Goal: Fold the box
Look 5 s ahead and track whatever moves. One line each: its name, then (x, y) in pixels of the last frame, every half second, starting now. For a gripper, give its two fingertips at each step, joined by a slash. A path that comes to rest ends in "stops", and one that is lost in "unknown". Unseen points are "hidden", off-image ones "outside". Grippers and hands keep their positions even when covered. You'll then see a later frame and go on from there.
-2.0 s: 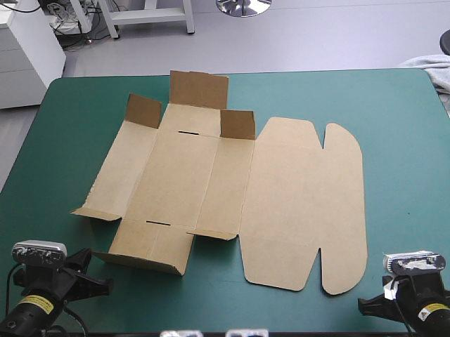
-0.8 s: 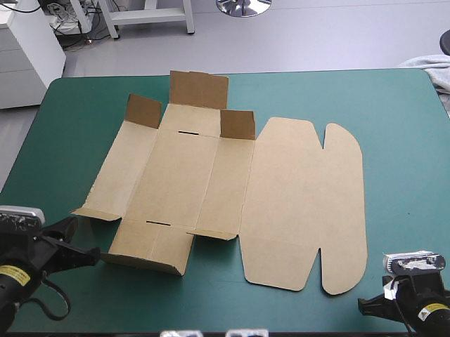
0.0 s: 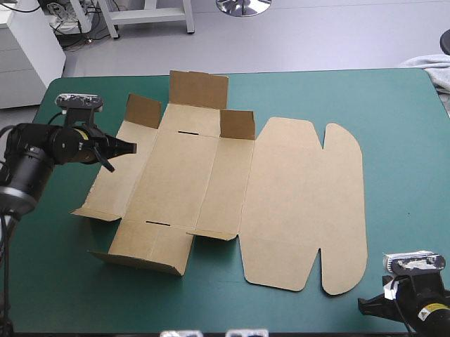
brown cardboard box: (236, 188) (236, 188) (236, 188) (236, 188) (236, 188) (236, 188) (236, 188) (232, 185) (225, 180) (225, 214) (243, 223)
left gripper: (90, 141)/(118, 143) (68, 138)/(80, 148) (73, 154)/(82, 162) (83, 170)/(92, 170) (96, 182)/(106, 174) (115, 180)/(121, 175) (130, 177)/(133, 175) (126, 173)/(128, 171) (118, 156)/(122, 154) (136, 145)/(139, 147) (181, 136)/(183, 138)

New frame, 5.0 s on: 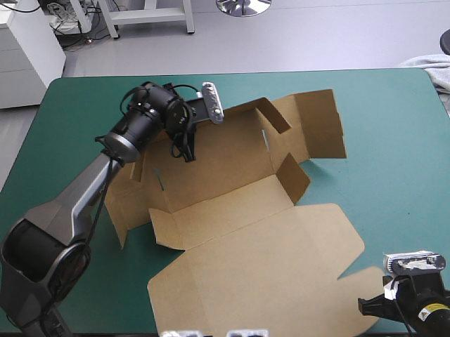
brown cardboard box: (243, 223) (261, 229) (274, 234) (274, 235) (274, 235) (273, 235) (273, 235) (272, 235) (267, 236) stops
left gripper: (181, 136)/(183, 138) (224, 136)/(225, 140) (251, 141)/(251, 146) (250, 145)/(250, 150) stops
right gripper: (385, 277)/(424, 274) (385, 277)/(424, 274) (386, 277)/(425, 273) (395, 261)/(433, 259) (408, 197)/(444, 197) (396, 135)/(425, 134) (377, 135)/(393, 135) (362, 141)/(369, 142) (358, 160)/(363, 162) (349, 176)/(354, 178) (339, 184)/(343, 187)

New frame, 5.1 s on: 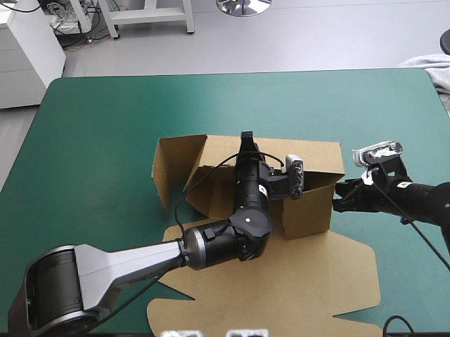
left gripper: (248, 146)/(248, 151) (249, 146)/(249, 151) (250, 146)/(250, 151) (251, 145)/(251, 150) (255, 145)/(254, 151) (265, 144)/(262, 157) (273, 151)/(274, 166) (278, 163)/(291, 169) (256, 149)/(294, 152) (190, 107)/(239, 118) (105, 79)/(149, 88)
right gripper: (336, 186)/(340, 189) (333, 199)/(337, 201) (334, 191)/(338, 194) (336, 179)/(340, 182) (337, 177)/(341, 180) (338, 177)/(342, 179) (339, 173)/(343, 176) (340, 165)/(344, 167) (340, 161)/(345, 163) stops

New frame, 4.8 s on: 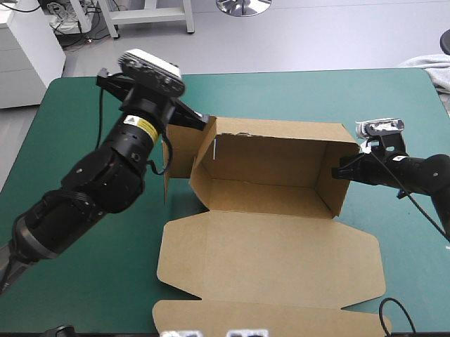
brown cardboard box: (266, 229) (265, 229) (256, 231) (255, 237) (258, 233) (259, 235) (259, 237) (259, 236) (259, 236) (260, 236) (264, 234)
left gripper: (135, 77)/(181, 95) (58, 82)/(97, 79) (41, 105)/(67, 105) (67, 148)/(79, 148) (70, 149)/(77, 149) (70, 149)/(77, 149) (71, 150)/(78, 150) (73, 151)/(79, 151) (74, 151)/(80, 151) (75, 151)/(80, 151) (79, 147)/(84, 147)
right gripper: (340, 161)/(345, 163) (339, 158)/(343, 160) (327, 152)/(332, 153) (316, 163)/(320, 163) (309, 151)/(314, 152) (307, 139)/(320, 140) (314, 120)/(331, 122) (322, 116)/(338, 119) (316, 142)/(333, 142) (310, 167)/(328, 166) (310, 171)/(315, 169)

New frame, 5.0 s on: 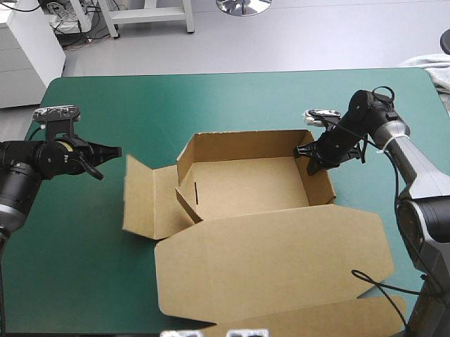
brown cardboard box: (264, 235) (260, 217) (249, 203) (239, 188) (229, 185) (228, 189) (223, 195) (216, 202) (211, 210) (216, 220) (222, 230)
left gripper: (79, 147)/(84, 147) (84, 138)/(87, 141) (100, 132)/(102, 135) (117, 126)/(118, 130) (127, 124)/(128, 128) (141, 127)/(142, 131) (143, 134)/(144, 138) (135, 144)/(137, 147) (131, 153)/(134, 156) (140, 162)/(145, 164) (148, 170)/(155, 171)
right gripper: (309, 173)/(315, 171) (314, 149)/(318, 149) (305, 130)/(309, 130) (296, 111)/(300, 111) (280, 104)/(284, 104) (275, 106)/(280, 106) (267, 112)/(271, 112) (256, 119)/(261, 119) (249, 127)/(254, 127) (259, 142)/(264, 142) (269, 157)/(274, 156)

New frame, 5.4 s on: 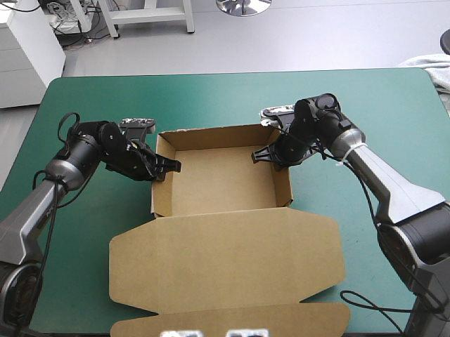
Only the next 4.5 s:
brown cardboard box: (226, 238) (225, 239) (223, 240) (225, 240) (227, 240) (227, 240) (227, 240) (227, 240) (230, 242) (276, 231)
left gripper: (155, 177)/(164, 178) (159, 178)/(170, 179) (164, 178)/(176, 180) (167, 179)/(187, 182) (154, 160)/(177, 162) (130, 139)/(150, 142) (105, 183)/(133, 187) (80, 226)/(116, 232) (62, 263)/(103, 270) (63, 264)/(104, 272)
right gripper: (276, 168)/(281, 168) (274, 174)/(283, 173) (272, 180)/(285, 178) (275, 178)/(294, 175) (277, 155)/(301, 153) (275, 129)/(300, 129) (279, 146)/(297, 145) (282, 163)/(294, 162) (283, 176)/(290, 174) (323, 159)/(329, 158)

